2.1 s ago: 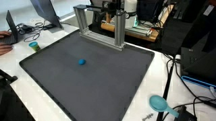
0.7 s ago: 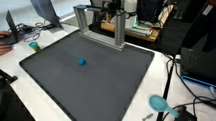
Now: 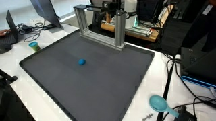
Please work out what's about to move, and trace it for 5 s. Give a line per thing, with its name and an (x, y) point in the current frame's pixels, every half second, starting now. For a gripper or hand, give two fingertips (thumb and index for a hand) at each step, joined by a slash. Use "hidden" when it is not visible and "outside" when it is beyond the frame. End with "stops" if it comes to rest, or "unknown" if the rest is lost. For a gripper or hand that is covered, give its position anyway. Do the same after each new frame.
human hand on the right: (5, 34)/(10, 31) (3, 35)/(10, 31) (2, 34)/(9, 31) (1, 34)/(4, 33) (1, 36)/(4, 34) (1, 36)/(5, 35) (2, 36)/(6, 36) stops
gripper: outside outside outside outside/(116, 0) (103, 1)/(114, 2) (102, 2)/(113, 3) (103, 4)/(113, 5) (103, 6)/(112, 7) stops

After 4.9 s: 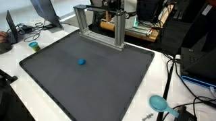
wooden roller with handle: (108, 19) (109, 20) (109, 20) (107, 18) (106, 20) (105, 26) (104, 31) (103, 32) (97, 35) (90, 37) (83, 45)
gripper: (104, 6)/(111, 7) (104, 6)/(113, 7) (105, 6)/(112, 7) (104, 3)/(110, 4) (108, 2)/(114, 2) (110, 10)/(117, 11) (103, 13)/(110, 14) (100, 15)/(106, 16) (88, 21)/(93, 23) (85, 23)/(89, 25) (79, 32)/(84, 34)

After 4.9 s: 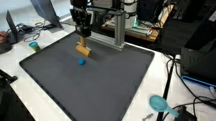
wooden roller with handle: (83, 44) (81, 48) (82, 50) (80, 51) (80, 53) (79, 53) (79, 54) (76, 54) (79, 48) (80, 47) (80, 50)
gripper: (80, 30)/(85, 33) (76, 36)/(82, 38) (78, 38)/(83, 41) (75, 39)/(80, 41) (76, 40)/(81, 42) (75, 41)/(80, 43) (74, 42)/(79, 44) (73, 42)/(78, 44) (75, 33)/(81, 35) (74, 36)/(79, 38) (76, 38)/(81, 40)

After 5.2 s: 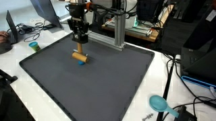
wooden roller with handle: (80, 51) (80, 52) (80, 52) (80, 53) (79, 55) (78, 57) (73, 54) (77, 51) (79, 51) stops
gripper: (77, 38)/(82, 40) (77, 40)/(82, 41) (77, 40)/(83, 42) (77, 41)/(83, 43) (76, 43)/(81, 45) (75, 45)/(80, 47) (70, 41)/(75, 43) (74, 39)/(79, 40) (76, 40)/(81, 41) (76, 41)/(81, 43) (75, 42)/(80, 43)

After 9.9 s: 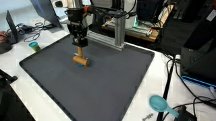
wooden roller with handle: (80, 54) (82, 53) (83, 53) (83, 52) (82, 49) (80, 48) (83, 52) (82, 53) (80, 55) (76, 57) (75, 54)
human hand on the right: (3, 36)/(8, 36) (3, 36)/(8, 36) (3, 36)/(8, 36) (3, 36)/(8, 36) (3, 36)/(8, 36) (3, 36)/(8, 36) (3, 36)/(8, 36) (3, 36)/(8, 36) (1, 34)/(5, 32) outside outside
gripper: (77, 42)/(82, 44) (78, 42)/(84, 43) (79, 41)/(84, 43) (79, 41)/(85, 42) (76, 37)/(81, 38) (77, 35)/(82, 37) (80, 40)/(85, 42) (79, 41)/(84, 43) (77, 43)/(82, 45) (73, 45)/(78, 47) (72, 40)/(76, 42)

